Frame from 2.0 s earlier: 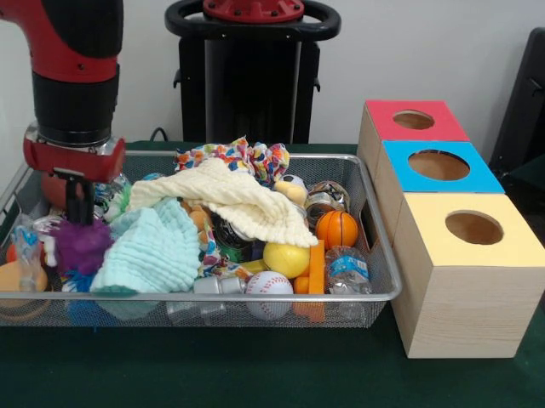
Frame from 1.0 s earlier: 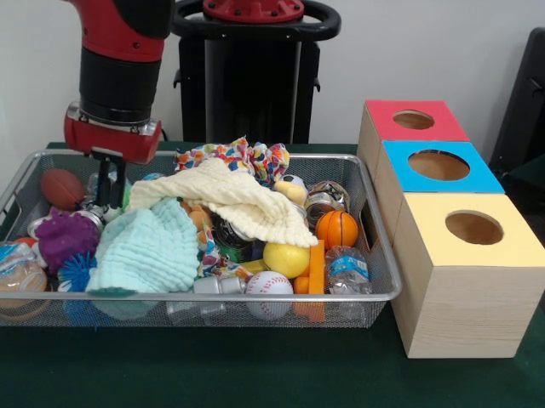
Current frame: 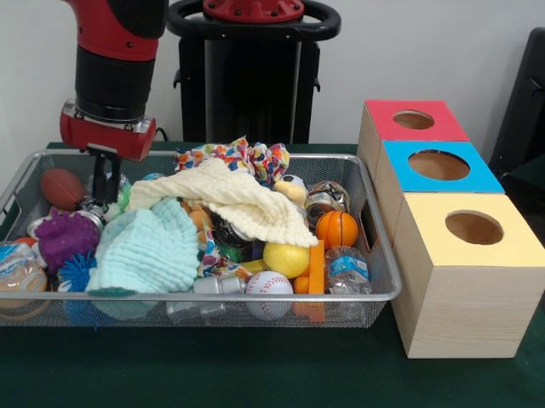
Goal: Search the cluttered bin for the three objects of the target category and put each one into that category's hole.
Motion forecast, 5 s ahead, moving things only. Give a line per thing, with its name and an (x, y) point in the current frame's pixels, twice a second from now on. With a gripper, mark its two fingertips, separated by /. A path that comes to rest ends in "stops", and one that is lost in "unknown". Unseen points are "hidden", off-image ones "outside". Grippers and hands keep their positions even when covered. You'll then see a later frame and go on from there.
gripper: (101, 199)/(101, 199) (89, 198)/(89, 198) (85, 191)/(85, 191) (99, 167)/(99, 167) (117, 146)/(117, 146) (124, 139)/(124, 139) (128, 136)/(119, 134) (132, 138)/(104, 131) (116, 134)/(116, 134) (105, 133)/(105, 133) (106, 138)/(106, 138)

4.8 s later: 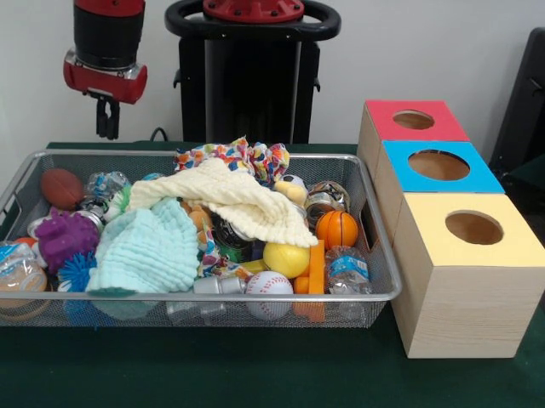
gripper: (105, 135)/(105, 135) (107, 141)/(107, 141) (120, 146)/(106, 144) (130, 149)/(101, 145) (129, 149)/(100, 147) (131, 152)/(102, 150) (136, 156)/(108, 155) (141, 158)/(114, 158) (138, 165)/(111, 165) (137, 170)/(110, 170) (131, 175)/(104, 175)

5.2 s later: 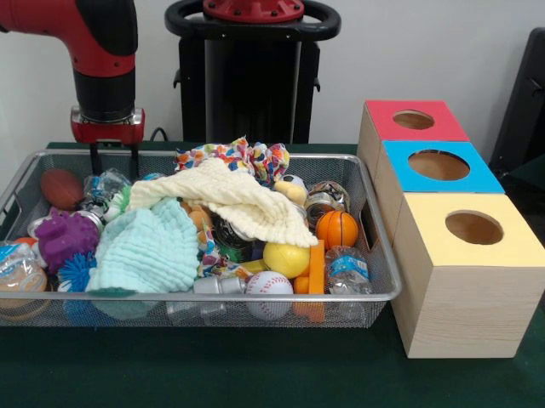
crushed clear plastic bottle: (107, 186) (106, 185) (106, 186) (106, 188) (106, 190) (106, 193) (104, 195) (98, 197) (92, 199) (93, 199) (100, 192)
gripper: (131, 175)/(104, 175) (123, 177)/(96, 177) (119, 180)/(92, 181) (118, 184)/(91, 184) (120, 186)/(93, 187) (124, 191)/(96, 192) (125, 192)/(97, 193) (113, 193)/(113, 193) (125, 194)/(103, 194) (131, 195)/(103, 195) (131, 186)/(101, 185)

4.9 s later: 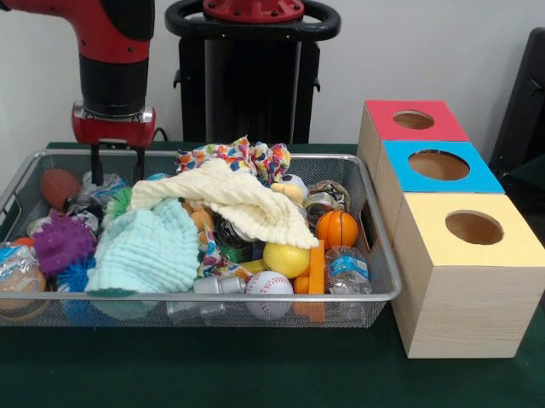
crushed clear plastic bottle: (99, 192) (106, 190) (106, 190) (106, 190) (106, 192) (106, 192) (106, 192) (106, 191) (106, 190) (110, 187) (112, 185)
gripper: (131, 184)/(101, 183) (130, 164)/(97, 161) (130, 155)/(98, 151) (133, 166)/(101, 163) (141, 181)/(110, 179) (147, 185)/(117, 183) (143, 186)/(114, 185) (130, 187)/(101, 186) (125, 189)/(96, 188) (127, 200)/(99, 199) (126, 201)/(98, 200)

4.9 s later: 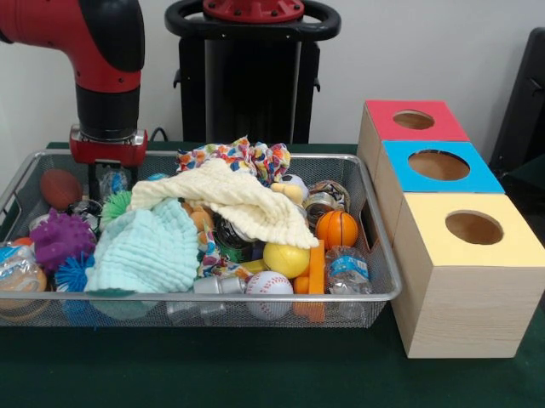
crushed clear plastic bottle: (112, 185) (111, 185) (110, 185) (109, 185) (111, 183) (113, 174) (112, 161) (114, 147) (132, 137) (165, 133) (200, 132)
gripper: (126, 200)/(98, 199) (126, 201)/(98, 200) (116, 202)/(108, 201) (115, 202)/(107, 202) (115, 201)/(107, 201) (120, 187)/(112, 187) (117, 171)/(108, 170) (115, 154)/(105, 153) (134, 139)/(125, 138) (168, 138)/(158, 137) (209, 136)/(199, 135)

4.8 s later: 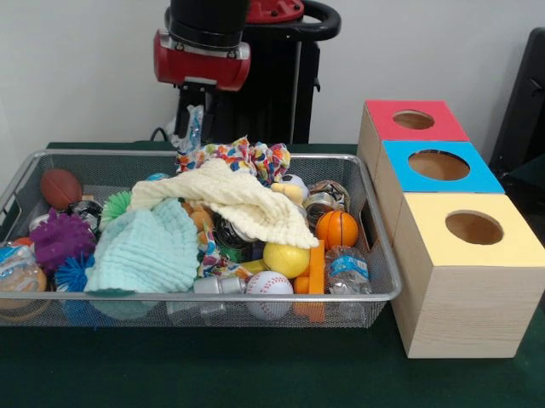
crushed clear plastic bottle: (187, 133) (218, 130) (248, 122) (282, 114) (309, 106) (338, 101) (371, 106) (393, 116) stops
gripper: (191, 137)/(181, 136) (226, 133)/(216, 133) (256, 125)/(247, 124) (288, 116)/(279, 115) (316, 108)/(307, 107) (345, 103)/(336, 101) (371, 100)/(363, 97) (380, 102)/(380, 102) (388, 106)/(388, 106) stops

